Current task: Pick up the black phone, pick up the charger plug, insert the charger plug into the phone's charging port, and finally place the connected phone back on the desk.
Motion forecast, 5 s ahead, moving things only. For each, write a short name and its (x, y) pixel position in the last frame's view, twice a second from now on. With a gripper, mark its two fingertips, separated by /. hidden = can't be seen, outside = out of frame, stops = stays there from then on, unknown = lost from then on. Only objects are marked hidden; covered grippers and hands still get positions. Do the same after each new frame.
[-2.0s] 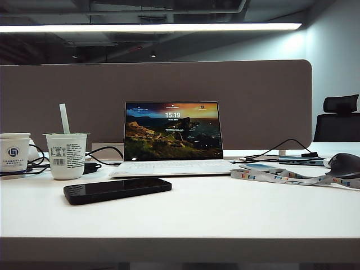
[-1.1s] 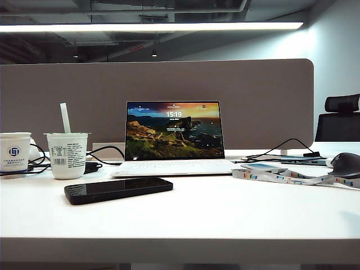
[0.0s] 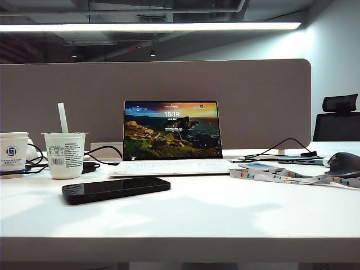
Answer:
black phone: (117, 190) (117, 190) (117, 190) (117, 190) (117, 190) (117, 190) (123, 193) (153, 202) (151, 194) (151, 190) (154, 186)
robot's left gripper: outside (79, 20)/(81, 19) (98, 100)/(114, 89) (110, 141)/(132, 133) (111, 171)/(133, 167) (108, 181)/(130, 176) (119, 189)/(141, 176) (148, 198)/(170, 177) (153, 198)/(176, 174) (162, 194)/(182, 167) (170, 190)/(176, 182)
robot's right gripper: outside outside (194, 71)/(195, 72) (172, 97)/(174, 97) (173, 129)/(174, 130) (178, 139)/(179, 140) (186, 173)/(188, 173) (199, 203)/(201, 203) (190, 206)/(192, 206) (185, 202)/(187, 203) (185, 202)/(187, 203)

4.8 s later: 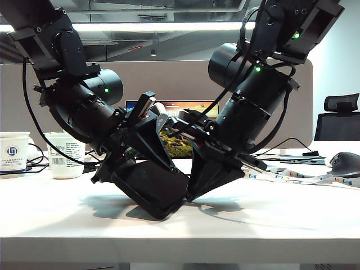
black phone: (152, 189) (158, 179) (175, 101) (181, 41) (174, 19) (185, 18) (192, 7) (189, 1) stops
robot's left gripper: (167, 193)/(182, 174) (175, 181)/(177, 178) (186, 115)/(188, 113) (188, 37)/(189, 36) (181, 10)/(183, 9) (190, 10)/(192, 11) outside outside outside outside outside
robot's right gripper: (185, 202)/(187, 203) (190, 202)/(191, 202) (229, 91)/(230, 92) (237, 34)/(238, 35) (293, 31)/(294, 31) outside outside (275, 9)/(276, 9) (292, 7)/(293, 7) (302, 22)/(304, 23) (297, 80)/(317, 87)

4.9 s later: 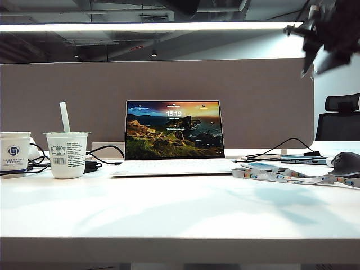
silver charger plug with black cable: (243, 159) (243, 159) (243, 159) (243, 159) (243, 159) (243, 159) (243, 159) (243, 159) (245, 153) (250, 142) (254, 131)
robot's right gripper: (302, 76)/(314, 80) (295, 108)/(314, 120) (294, 120)/(308, 135) (297, 139)/(308, 155) (287, 127)/(297, 143) (280, 103)/(296, 110) (279, 122)/(288, 116) (286, 149)/(292, 140) (289, 162)/(296, 154) (297, 166)/(299, 165) (299, 149)/(300, 148)

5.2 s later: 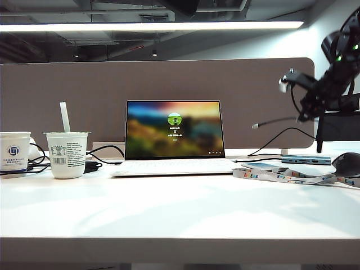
black phone: (188, 0) (185, 0) (174, 0) (147, 0) (142, 0) (142, 0) (142, 0) (142, 0) (142, 0) (141, 0) hidden
silver charger plug with black cable: (256, 126) (235, 117) (204, 130) (183, 143) (183, 180) (188, 177) stops
robot's right gripper: (298, 122)/(298, 122) (288, 99)/(288, 98) (254, 106)/(254, 105) (239, 111)/(239, 111) (251, 145)/(248, 145) (232, 126)/(250, 136) (227, 123)/(244, 134) (257, 125)/(269, 134) (223, 151)/(225, 157) (221, 151)/(223, 158) (199, 165)/(199, 172)

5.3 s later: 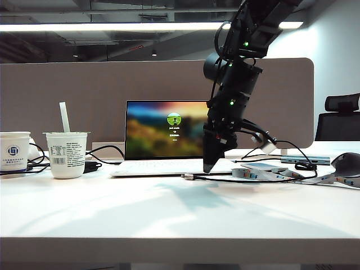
robot's right gripper: (205, 167)/(205, 175) (199, 170)/(199, 173) (193, 156)/(192, 159) (194, 155)/(194, 158) (185, 159)/(183, 170) (192, 173)/(193, 183) (197, 172)/(197, 182) (194, 175)/(194, 185) (189, 177)/(188, 185) (190, 183)/(190, 184) (194, 183)/(194, 184)

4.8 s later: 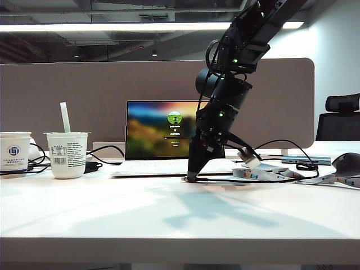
silver charger plug with black cable: (188, 179) (196, 169) (196, 165) (196, 165) (171, 148) (171, 104) (189, 55) (215, 30) hidden hidden hidden
white printed lanyard with ID card: (295, 175) (295, 175) (295, 175) (295, 175) (293, 176) (290, 176) (286, 177) stops
robot's right gripper: (190, 183)/(190, 184) (196, 171)/(198, 172) (195, 167)/(197, 169) (195, 167)/(197, 168) (185, 160)/(187, 161) (144, 93)/(146, 95) (187, 58)/(189, 61) (215, 14)/(216, 17) outside outside outside

